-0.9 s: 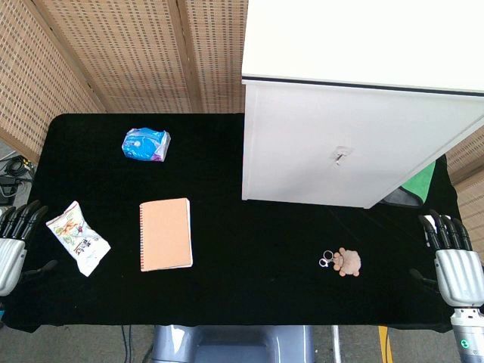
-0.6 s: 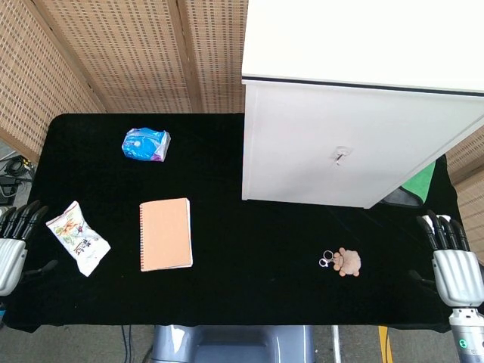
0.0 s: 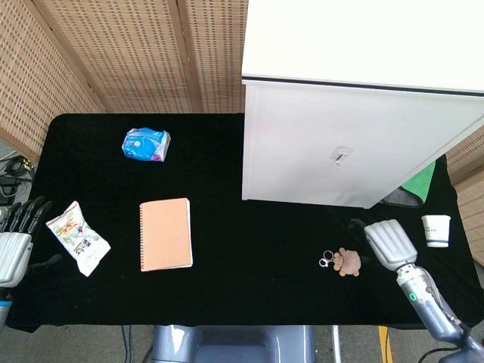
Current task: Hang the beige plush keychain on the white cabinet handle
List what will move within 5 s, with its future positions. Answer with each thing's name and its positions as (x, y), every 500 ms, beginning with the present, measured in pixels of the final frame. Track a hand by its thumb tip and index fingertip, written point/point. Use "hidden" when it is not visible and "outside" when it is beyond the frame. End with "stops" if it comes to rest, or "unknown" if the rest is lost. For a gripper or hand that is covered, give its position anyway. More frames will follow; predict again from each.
beige plush keychain: (344, 262) (344, 262) (344, 262) (344, 262) (344, 262) (344, 262) (337, 263) (303, 236) (319, 213) (328, 191) (331, 184)
right robot hand: (361, 258)/(350, 226) (330, 250)/(321, 231) (323, 256)/(317, 244) (325, 256)/(321, 247) (326, 256)/(324, 250) (326, 256)/(324, 252) (318, 254)/(315, 248) (315, 233)/(313, 227) (323, 201)/(322, 195) (335, 177)/(335, 171) (342, 169)/(342, 163)

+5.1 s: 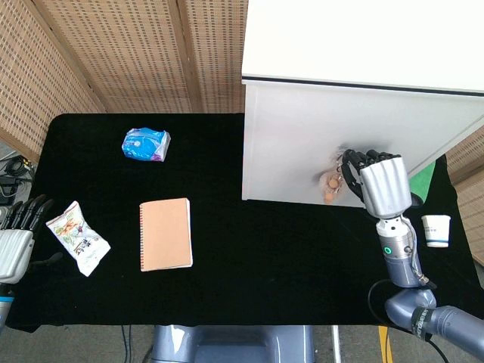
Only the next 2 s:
right robot hand: (343, 168)/(343, 162) (340, 164)/(340, 158) (344, 162)/(341, 154) (352, 166)/(349, 156) (379, 237)/(370, 205)

